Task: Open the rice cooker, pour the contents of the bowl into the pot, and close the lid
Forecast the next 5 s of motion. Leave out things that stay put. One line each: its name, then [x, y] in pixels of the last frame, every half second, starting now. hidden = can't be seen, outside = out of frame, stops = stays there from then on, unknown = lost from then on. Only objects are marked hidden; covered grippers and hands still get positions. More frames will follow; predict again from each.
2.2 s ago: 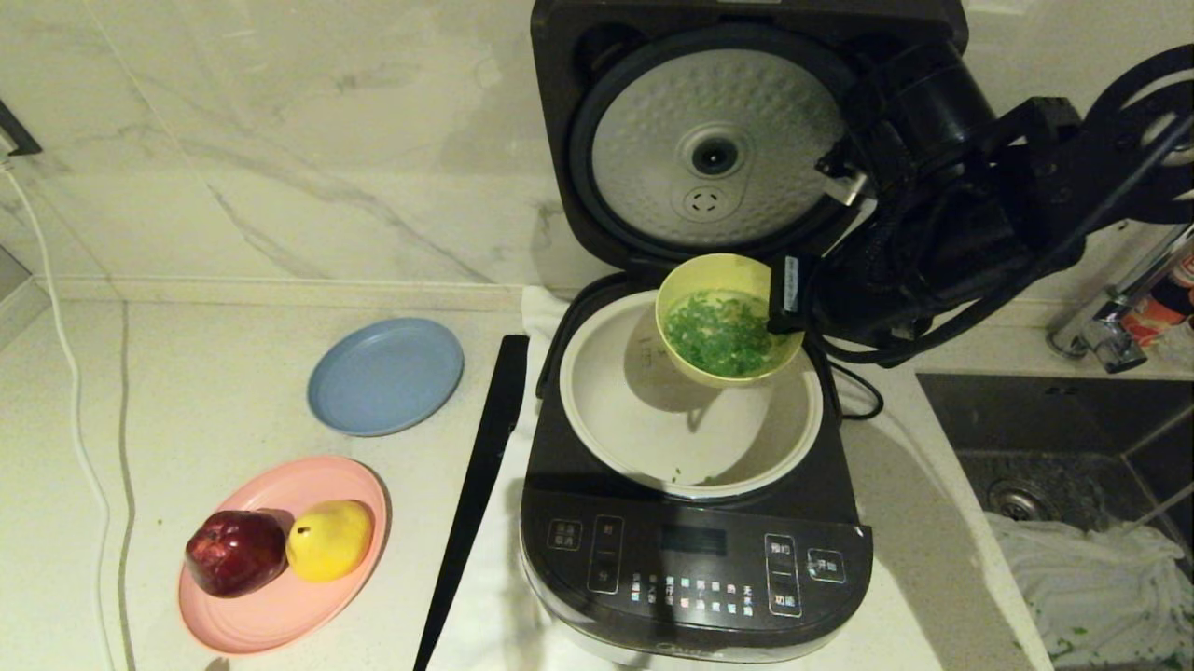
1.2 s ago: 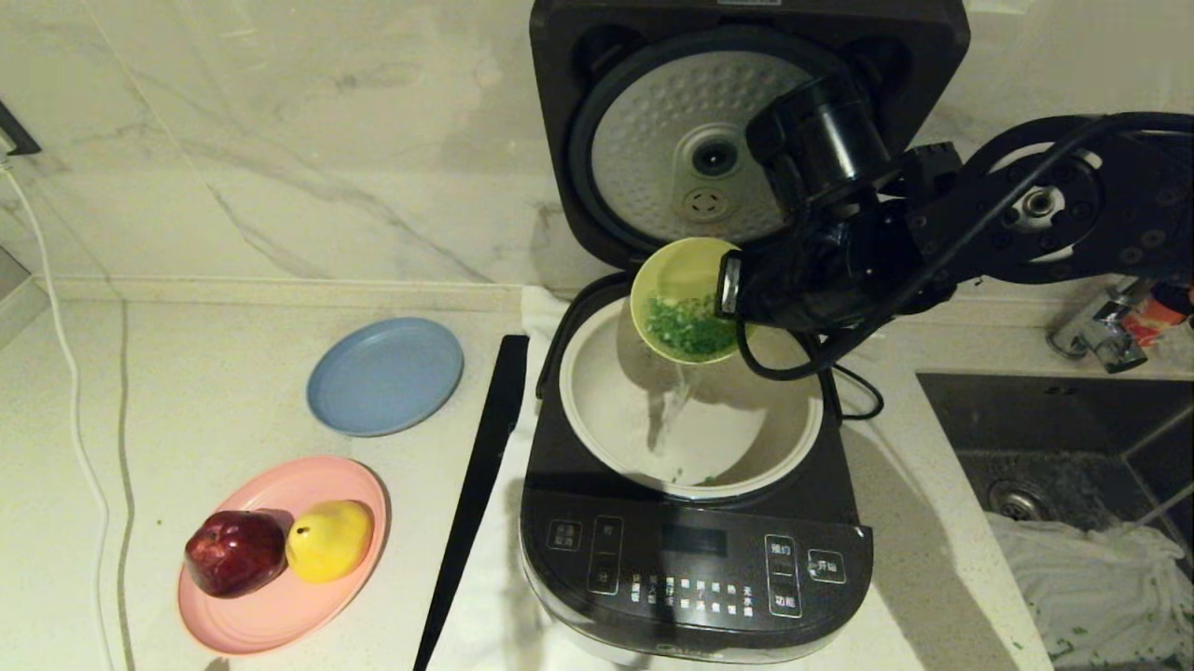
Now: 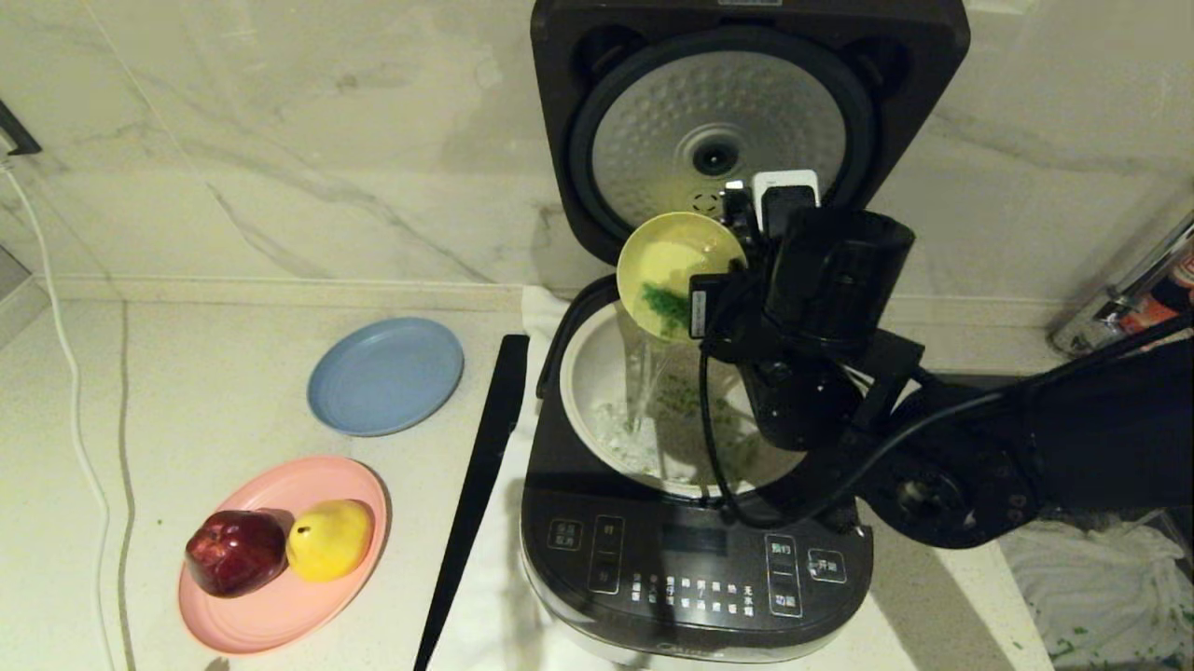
yellow bowl: [683, 278] [680, 276] [683, 264] [684, 256] [687, 260] [694, 266] [723, 284] [873, 284] [1030, 349] [1184, 431] hidden
chopped green onions in water: [675, 403] [676, 415] [671, 422] [668, 427] stops
robot's right gripper: [737, 273] [738, 268] [736, 266] [729, 273] [742, 256] [750, 257] [780, 297] [914, 304] [1129, 373] outside outside

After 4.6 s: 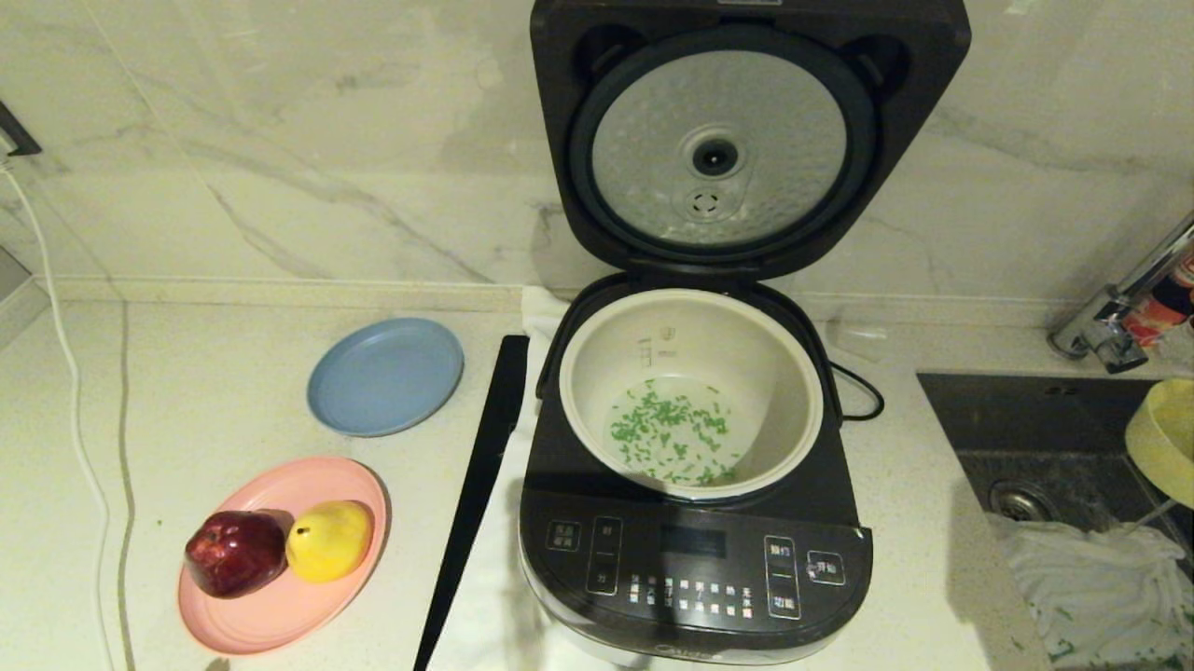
yellow bowl: [1192, 449] hidden hidden hidden hidden hidden hidden hidden hidden [1192, 464] [1139, 442]

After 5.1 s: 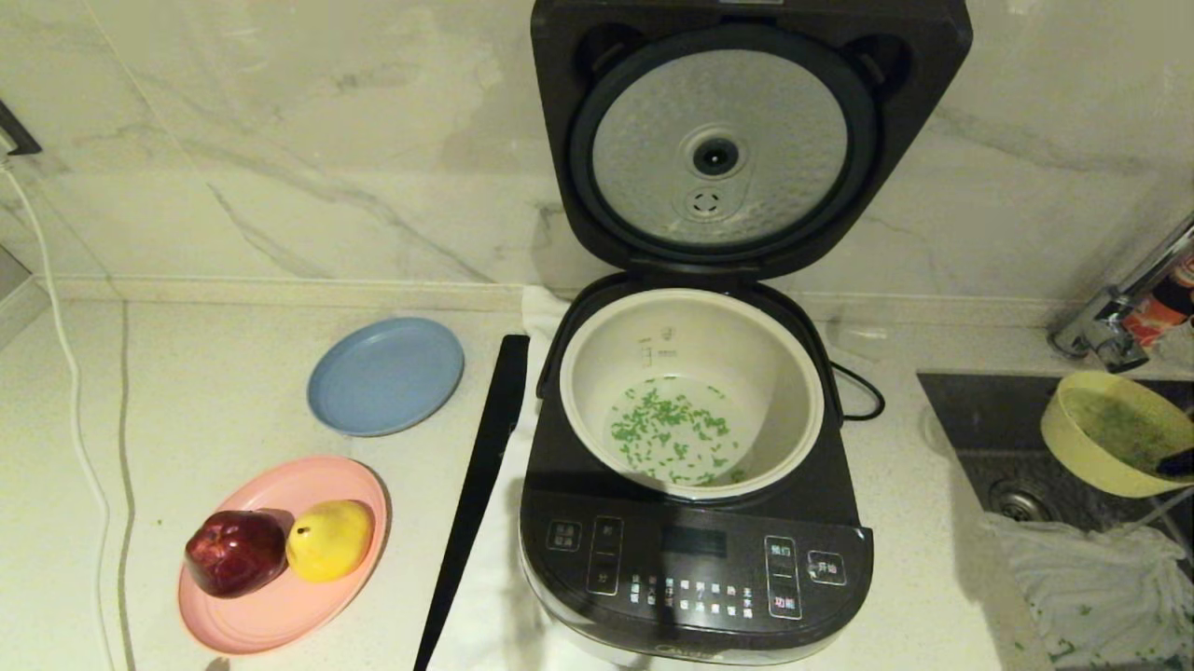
yellow bowl: [1121, 434] [1046, 414] [945, 359] [794, 337] [705, 322] [690, 305] [684, 307] [691, 301] [693, 297] [691, 296] [679, 309]
robot's right gripper: [1176, 465] [1105, 427] [999, 364] [852, 339] [762, 330] [749, 313] [732, 308] [741, 316] [755, 289] [751, 289] [736, 306]

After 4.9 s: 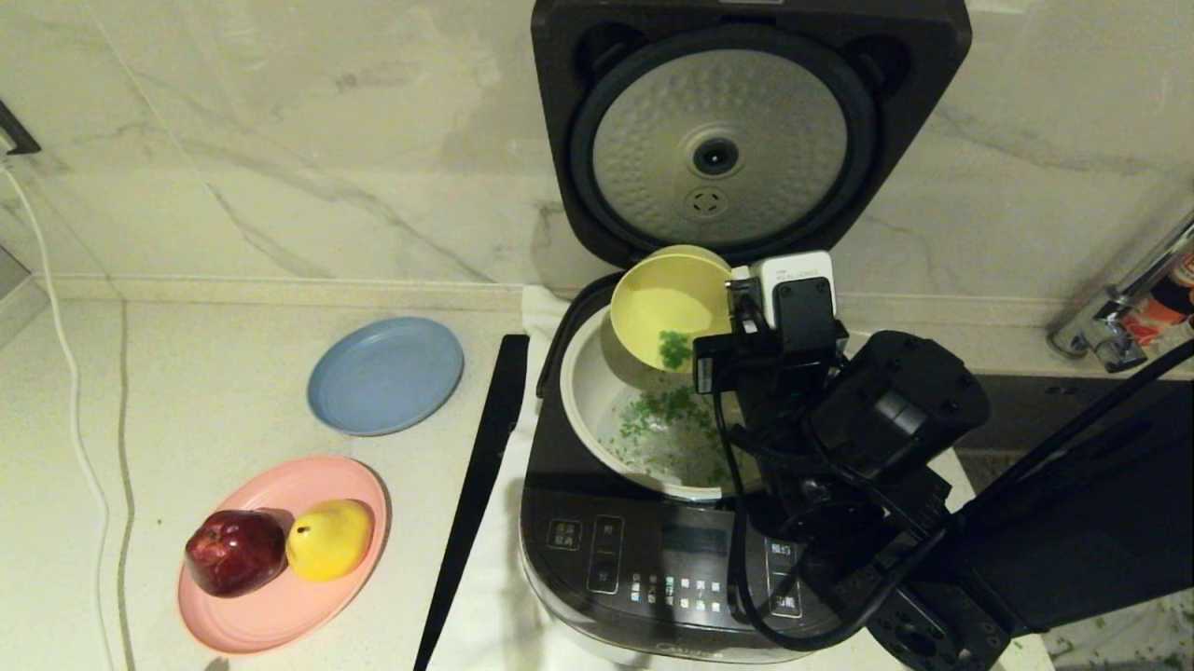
yellow bowl: [679, 311] [680, 304] [680, 296] [680, 292] [677, 296] [682, 281] [676, 287] [694, 281] [717, 268] [753, 256] [868, 317]
robot's right gripper: [737, 307] [741, 298] [743, 289] [743, 286] [739, 290] [744, 271] [740, 282] [760, 270] [776, 269] [815, 266] [927, 325]

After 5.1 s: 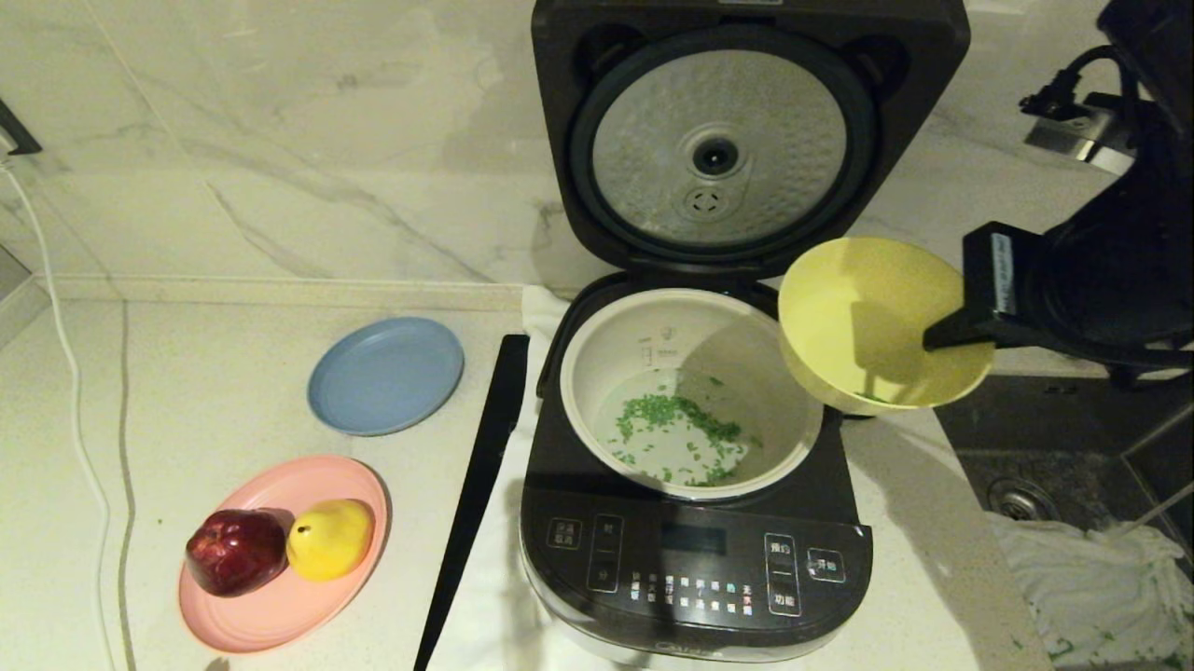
yellow bowl: [884, 326] [1059, 349] hidden hidden hidden hidden hidden hidden hidden hidden hidden
robot's right gripper: [949, 334] [1157, 375] outside outside outside outside outside outside outside outside outside

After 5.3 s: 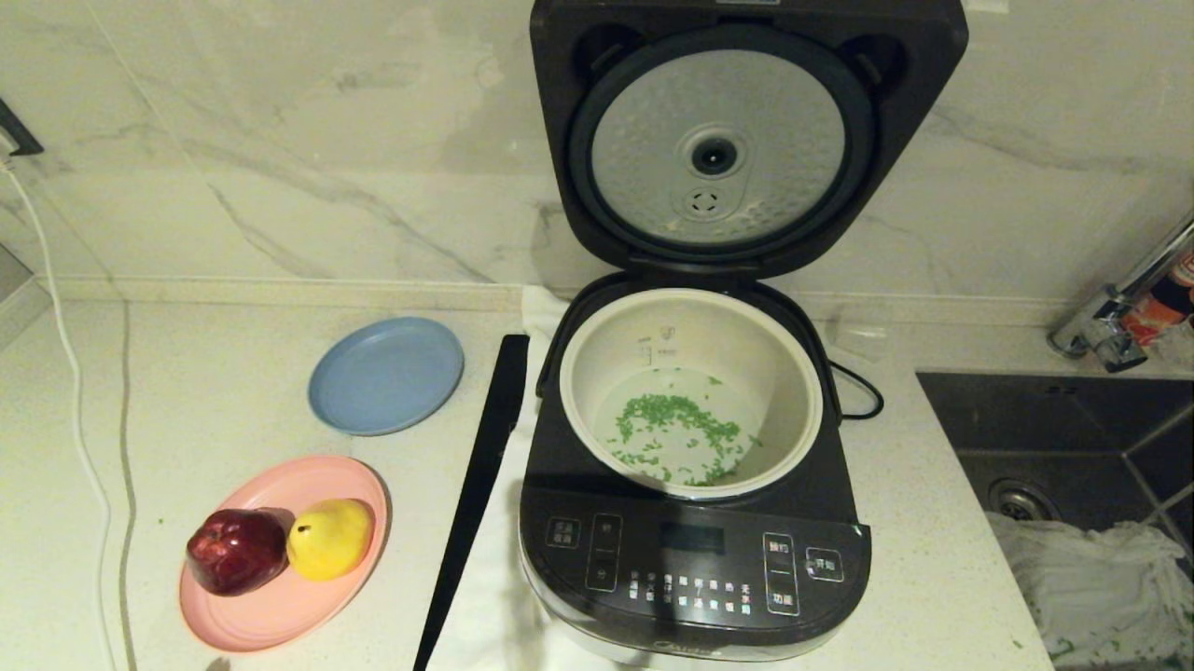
yellow bowl: hidden [1180, 428] [1143, 429] [1092, 435] [1018, 407] [903, 344] [788, 282] [757, 273] [739, 273] [722, 271] [724, 257]
robot's right gripper: outside outside outside [1158, 468] [1079, 425] [963, 344] [841, 294] [813, 275] [788, 276] [779, 279] [778, 257]

